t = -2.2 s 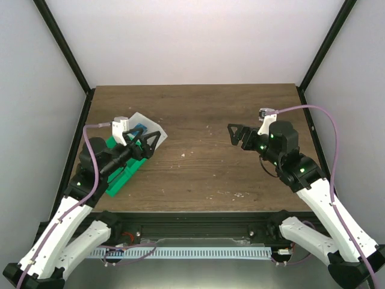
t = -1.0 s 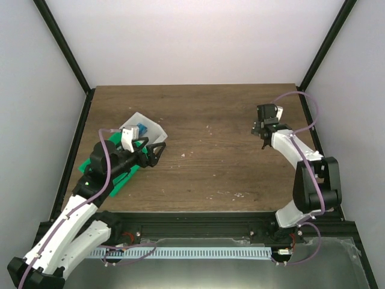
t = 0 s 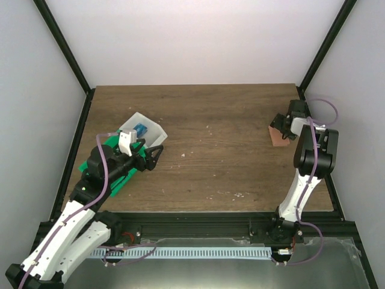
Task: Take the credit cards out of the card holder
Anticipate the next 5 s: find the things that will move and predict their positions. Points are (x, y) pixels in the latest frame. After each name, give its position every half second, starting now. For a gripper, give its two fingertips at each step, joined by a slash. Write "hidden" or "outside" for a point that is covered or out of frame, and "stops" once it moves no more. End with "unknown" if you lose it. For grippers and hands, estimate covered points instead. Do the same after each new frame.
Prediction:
pink card holder: (279, 136) (270, 137) (253, 145) (236, 155) (224, 159) (212, 163) (205, 165) stops
robot's left gripper: (146, 140)/(163, 147) (145, 140)/(162, 147) (145, 140)/(162, 146) (145, 140)/(162, 146) (149, 143)/(165, 147) (162, 153)/(174, 155) stops
robot's right gripper: (275, 123)/(289, 132) (267, 124)/(280, 130) (244, 132)/(257, 136) (226, 148)/(239, 150) (222, 154)/(234, 156) (215, 166)/(224, 166) (201, 175)/(210, 174) (202, 165)/(207, 164) (205, 164)/(210, 164) (206, 164)/(209, 164) (209, 163)/(209, 163)

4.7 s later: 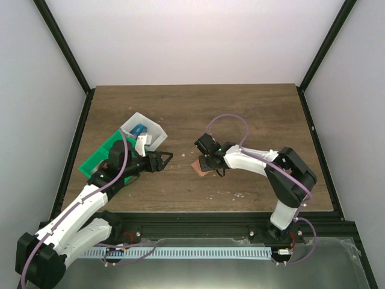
pink card holder: (204, 165) (203, 164) (203, 167) (203, 167) (209, 173) (211, 175) (213, 175) (215, 175) (218, 175) (218, 176) (220, 177)
robot's left gripper: (161, 154)/(172, 155) (162, 155)/(173, 155) (167, 161)/(176, 161) (170, 162)/(177, 162) (183, 170)/(190, 170) (189, 168)/(197, 168) (195, 173)/(202, 173) (200, 173)/(205, 172) (205, 174)/(205, 174) stops
robot's right gripper: (207, 163)/(209, 163) (209, 163)/(209, 163) (203, 149)/(203, 149) (213, 158)/(214, 158) (232, 175)/(232, 175) (238, 180)/(238, 180) (237, 178)/(237, 179) (237, 178)/(237, 179) (236, 179)/(236, 179) (229, 172)/(238, 174) (223, 163)/(231, 166)

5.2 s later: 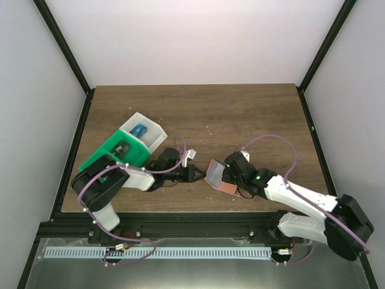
pink card holder: (221, 178) (222, 178) (219, 179) (212, 179) (212, 179) (212, 179) (212, 179) (213, 179) (213, 178) (209, 179) (206, 180)
robot's left gripper: (206, 174)/(206, 174) (207, 176)/(209, 175) (207, 176)/(207, 176) (195, 175)/(195, 175) (186, 175)/(186, 175) (188, 178)/(195, 177) (188, 178)/(197, 177) (197, 176)/(203, 175) (203, 177)/(203, 177) (195, 184)/(195, 184) (192, 184)/(192, 184)
robot's right gripper: (226, 171)/(228, 172) (224, 176)/(225, 177) (221, 177)/(223, 177) (208, 178)/(211, 179) (201, 177)/(204, 177) (205, 176)/(208, 176) (213, 176)/(214, 177) (215, 178)/(216, 178) (214, 178)/(216, 178) (207, 179)/(211, 179) (201, 180)/(210, 181)

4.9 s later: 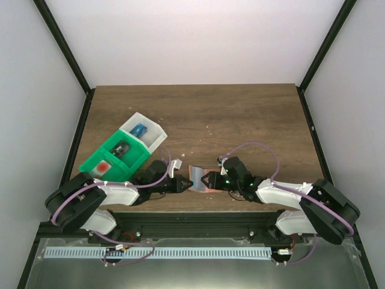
robot's left gripper: (193, 183)/(193, 183) (191, 184)/(191, 184) (190, 185)/(190, 185) (190, 185)/(190, 185) (190, 186)/(190, 186) (190, 186)/(190, 186) (190, 186)/(190, 186) (190, 186)/(190, 186) (190, 186)/(190, 186) (189, 186)/(189, 186) (185, 180)/(192, 179)
robot's right gripper: (201, 179)/(210, 180) (196, 181)/(207, 183) (195, 181)/(205, 182) (203, 178)/(212, 178) (215, 174)/(223, 174) (201, 165)/(212, 166) (193, 167)/(200, 168) (184, 167)/(191, 168) (189, 171)/(197, 172) (200, 175)/(207, 176) (205, 179)/(207, 179)

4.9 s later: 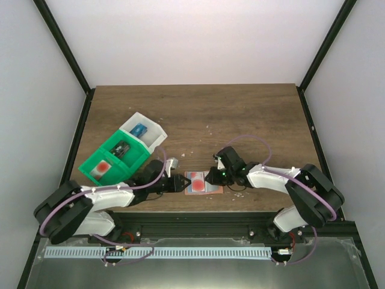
robot's left gripper: (185, 182)/(191, 182) (193, 181)/(193, 181) (194, 185)/(194, 185) (194, 185)/(194, 185) (194, 185)/(195, 185) (191, 184)/(192, 184) (193, 184)/(193, 184) (193, 184)/(193, 184) (193, 183)/(193, 183) (194, 180)/(194, 180) (196, 181)/(196, 181)
robot's right gripper: (206, 179)/(208, 179) (203, 178)/(205, 178) (204, 182)/(206, 182) (202, 182)/(204, 183) (204, 184)/(204, 184) (205, 186)/(205, 186) (203, 184)/(205, 185) (206, 184)/(206, 184) (210, 184)/(210, 184) (209, 184)/(212, 185) (211, 183)/(214, 184)

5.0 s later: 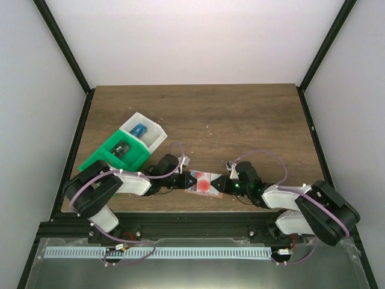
white card with red circles: (203, 182) (203, 182) (203, 182) (208, 180) (213, 177) (212, 177) (204, 185) (203, 189) (197, 182) (180, 158) (148, 140)
robot's left gripper: (196, 181)/(196, 181) (197, 180)/(197, 180) (197, 180)/(197, 180) (197, 180)/(197, 180) (196, 180)/(197, 180) (195, 168)/(202, 170) (192, 173)/(197, 177) (194, 179)/(195, 180) (192, 181)/(192, 181) (173, 156)/(173, 156) (132, 141)/(132, 141)
robot's right gripper: (211, 183)/(214, 184) (209, 182)/(212, 183) (206, 181)/(209, 183) (210, 182)/(210, 182) (220, 178)/(220, 178) (215, 173)/(215, 173) (209, 184)/(209, 184) (209, 187)/(209, 187) (209, 186)/(210, 183) (208, 182)/(214, 177) (207, 183)/(214, 180)

